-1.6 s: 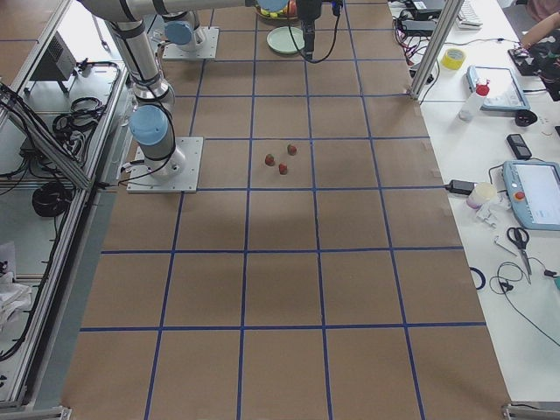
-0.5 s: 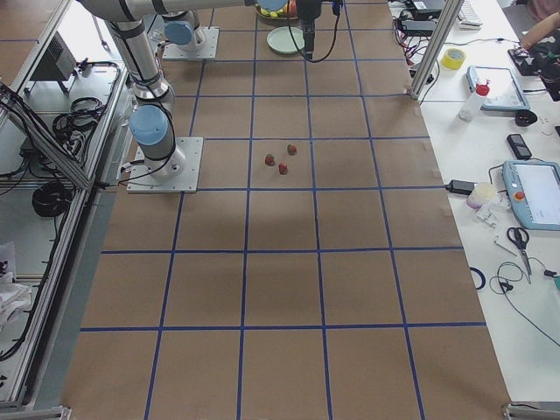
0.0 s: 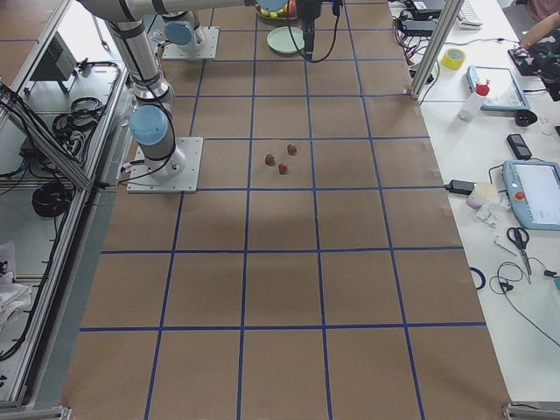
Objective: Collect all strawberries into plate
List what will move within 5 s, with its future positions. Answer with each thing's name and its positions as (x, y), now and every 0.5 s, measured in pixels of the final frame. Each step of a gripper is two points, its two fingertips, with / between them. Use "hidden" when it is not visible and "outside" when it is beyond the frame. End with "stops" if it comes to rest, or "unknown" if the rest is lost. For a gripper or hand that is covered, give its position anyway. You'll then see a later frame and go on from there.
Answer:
red strawberry: (292, 150) (292, 150) (292, 150) (292, 150) (292, 150) (293, 149) (295, 147) (297, 145) (293, 114) (289, 87) (288, 88)
robot's right gripper: (308, 41)/(309, 59) (306, 45)/(306, 63) (299, 78)/(299, 95) (300, 115)/(300, 132) (295, 132)/(296, 149) (289, 142)/(289, 158) (289, 148)/(288, 157) (295, 146)/(294, 151) (290, 110)/(289, 116) (287, 84)/(286, 89) (286, 85)/(285, 90)

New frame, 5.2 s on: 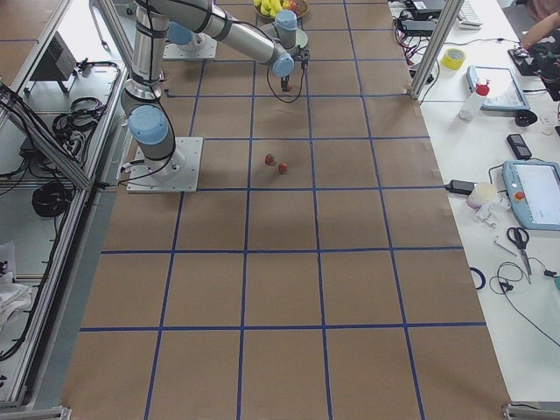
red strawberry: (270, 160) (270, 160) (270, 160) (270, 160) (270, 160) (270, 160) (270, 160) (273, 148) (280, 120) (287, 92) (288, 82)
robot's left gripper: outside outside outside (298, 38)/(301, 49) (291, 73)/(294, 85) (289, 82)/(291, 93) (290, 87)/(291, 92) (298, 69)/(298, 73) (302, 34)/(301, 38) (295, 31)/(294, 34) (293, 33)/(292, 38)
robot's right gripper: (286, 82)/(284, 91) (288, 82)/(286, 97) (285, 107)/(283, 122) (280, 135)/(279, 151) (270, 149)/(269, 165) (269, 155)/(268, 166) (269, 154)/(269, 164) (272, 154)/(272, 160) (285, 124)/(284, 130) (291, 89)/(289, 95) (286, 77)/(284, 83)

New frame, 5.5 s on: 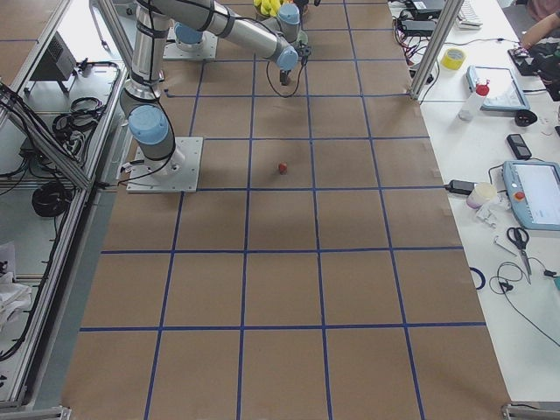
red strawberry: (286, 81) hidden hidden hidden (286, 82) (292, 67) (297, 54) hidden hidden hidden hidden
red strawberry: (283, 169) (283, 169) (283, 169) (283, 169) (283, 169) (283, 169) (283, 163) (283, 140) (284, 118) (284, 98) (283, 88)
robot's left gripper: (298, 22)/(296, 32) (299, 28)/(298, 39) (289, 54)/(289, 66) (287, 72)/(286, 83) (287, 78)/(287, 86) (288, 78)/(288, 82) (298, 46)/(298, 50) (293, 32)/(293, 36) (289, 37)/(289, 40) (292, 31)/(292, 39) (300, 19)/(299, 29)
robot's right gripper: (288, 73)/(284, 85) (303, 81)/(299, 97) (306, 103)/(305, 120) (298, 132)/(300, 149) (287, 154)/(290, 172) (284, 159)/(287, 176) (284, 166)/(285, 174) (284, 163)/(285, 170) (286, 131)/(286, 137) (287, 93)/(285, 99) (286, 79)/(284, 84)

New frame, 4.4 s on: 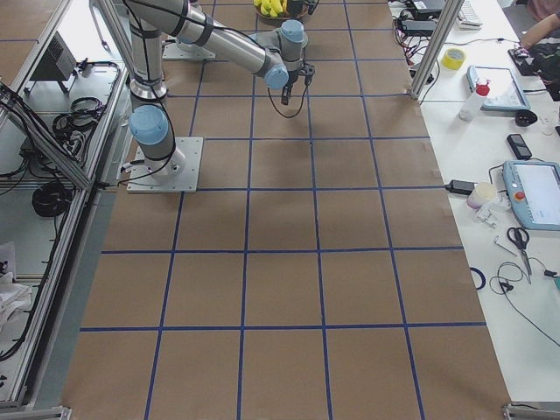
red strawberry: (284, 101) (283, 90) (283, 81) (283, 81) (283, 81) (283, 81) (283, 81) (283, 81) (284, 81) (284, 81) hidden
robot's left gripper: (290, 35)/(290, 41) (299, 20)/(298, 30) (300, 17)/(299, 27) (299, 18)/(298, 28) (296, 29)/(297, 39) (286, 56)/(289, 68) (283, 73)/(286, 83) (283, 77)/(285, 87) (283, 81)/(285, 86) (285, 78)/(287, 83) (295, 55)/(296, 60)
robot's right gripper: (287, 100)/(285, 106) (287, 80)/(285, 86) (285, 78)/(283, 84) (290, 71)/(285, 84) (303, 79)/(300, 95) (309, 76)/(307, 92) (316, 44)/(315, 62) (310, 39)/(309, 57) (311, 42)/(311, 60) (301, 43)/(301, 61) (299, 44)/(298, 62)

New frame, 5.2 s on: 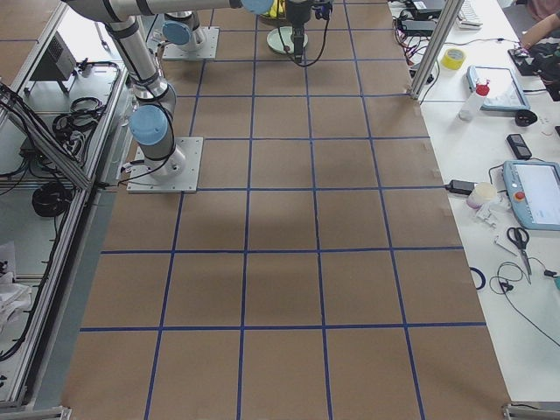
robot's left gripper: (299, 42)/(299, 47) (296, 29)/(296, 33) (291, 32)/(291, 38) (295, 14)/(296, 24) outside outside outside stops

